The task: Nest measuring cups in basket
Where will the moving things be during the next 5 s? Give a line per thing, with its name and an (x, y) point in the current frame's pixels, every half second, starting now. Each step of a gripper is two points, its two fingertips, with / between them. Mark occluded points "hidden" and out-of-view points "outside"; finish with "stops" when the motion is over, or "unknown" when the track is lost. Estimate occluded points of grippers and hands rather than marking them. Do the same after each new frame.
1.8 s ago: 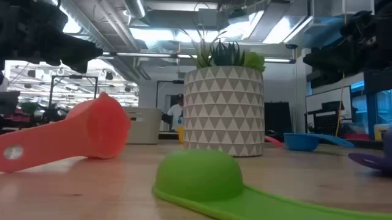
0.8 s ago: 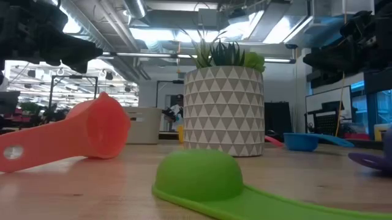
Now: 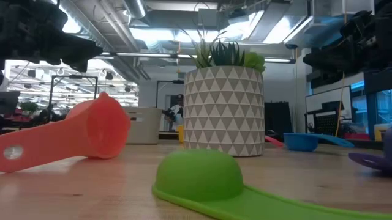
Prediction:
robot's left gripper: (102, 51)/(96, 46) (103, 51)/(96, 46) (108, 53)/(99, 45) (108, 48)/(98, 38) (108, 20)/(99, 2) (91, 43)/(88, 19) outside outside outside outside outside

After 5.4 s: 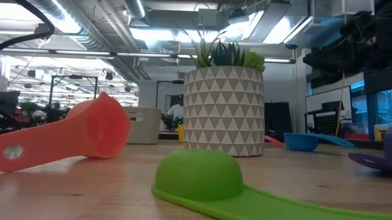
teal measuring cup: hidden hidden hidden (66, 25) (137, 30) (153, 43) (153, 38) (146, 70) (142, 85) (138, 100) (134, 115)
robot's left gripper: outside outside outside (77, 33)/(78, 32) (139, 55)/(139, 54) (152, 52)/(152, 52) (145, 49)/(145, 49) (138, 76)/(138, 76) (132, 92)/(132, 92) (127, 107)/(127, 107) (124, 119)/(124, 119)

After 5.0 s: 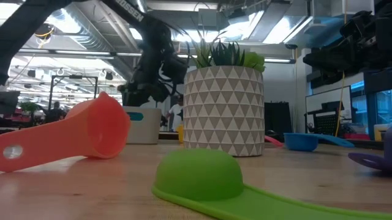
teal measuring cup: (134, 115) (134, 123) stops
robot's left gripper: (124, 119)/(124, 119) (124, 121)/(125, 121) (125, 121)/(127, 122) (122, 120)/(125, 121) (122, 111)/(125, 112) (150, 63)/(152, 62) (144, 55)/(144, 52) (142, 74)/(142, 72) stops
robot's right gripper: (305, 59)/(303, 61) (305, 59)/(303, 61) (305, 59)/(303, 61) (305, 59)/(303, 61) (305, 59)/(303, 61) (305, 59)/(303, 61) (305, 49)/(302, 53) (307, 21)/(302, 34) (280, 28)/(284, 37) (250, 49)/(257, 55) (226, 75)/(234, 81)

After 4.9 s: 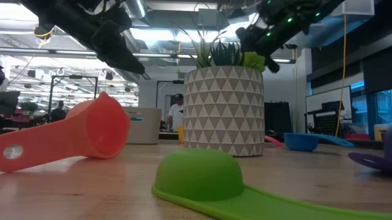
yellow measuring cup: (190, 134) (190, 134) (190, 134) (190, 134) (191, 133) (192, 131) (192, 129) (189, 123) (175, 97) (171, 74) (164, 63)
robot's left gripper: (144, 72)/(144, 70) (144, 72)/(144, 70) (144, 72)/(144, 70) (144, 72)/(144, 70) (144, 72)/(144, 70) (144, 72)/(144, 70) (144, 72)/(145, 69) (148, 68)/(151, 64) (151, 57)/(155, 52) (148, 57)/(152, 52) (152, 55)/(157, 49)
robot's right gripper: (230, 70)/(238, 75) (214, 91)/(221, 97) (199, 106)/(206, 112) (198, 122)/(205, 126) (198, 130)/(205, 134) (201, 131)/(203, 132) (201, 130)/(202, 131) (199, 125)/(200, 126) (182, 96)/(183, 97) (177, 70)/(178, 70) (171, 61)/(172, 61)

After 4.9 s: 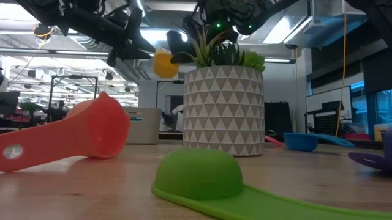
yellow measuring cup: (165, 64) (161, 59) (160, 59) (158, 59) (158, 60) (157, 60) (157, 61) (158, 62) (160, 64) (156, 64) (145, 68)
robot's left gripper: (152, 56)/(156, 51) (150, 58)/(154, 53) (148, 58)/(152, 54) (148, 57)/(150, 56) (148, 57)/(149, 57) (148, 57)/(149, 57) (147, 58)/(148, 58) (149, 58)/(150, 58) (154, 61)/(154, 61) (151, 61)/(151, 61) (143, 65)/(143, 65)
robot's right gripper: (172, 62)/(173, 62) (167, 55)/(168, 56) (166, 54)/(167, 55) (165, 53)/(166, 53) (163, 51)/(166, 52) (159, 50)/(165, 51) (161, 44)/(167, 46) (172, 34)/(177, 35) (212, 38)/(214, 40) (225, 64)/(225, 67) (226, 68)/(226, 71)

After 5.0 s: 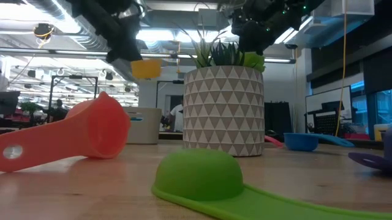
yellow measuring cup: (145, 68) (142, 87) (138, 101) (135, 107) (133, 114) (134, 122) stops
robot's left gripper: (143, 65)/(143, 65) (142, 89)/(142, 89) (137, 96)/(137, 96) (134, 104)/(134, 104) stops
robot's right gripper: (226, 68)/(226, 71) (226, 68)/(226, 71) (226, 68)/(226, 71) (226, 68)/(226, 71) (226, 68)/(226, 71) (226, 68)/(226, 71) (226, 68)/(226, 71) (226, 68)/(226, 71) (226, 65)/(226, 73) (228, 61)/(228, 73) (254, 45)/(250, 67)

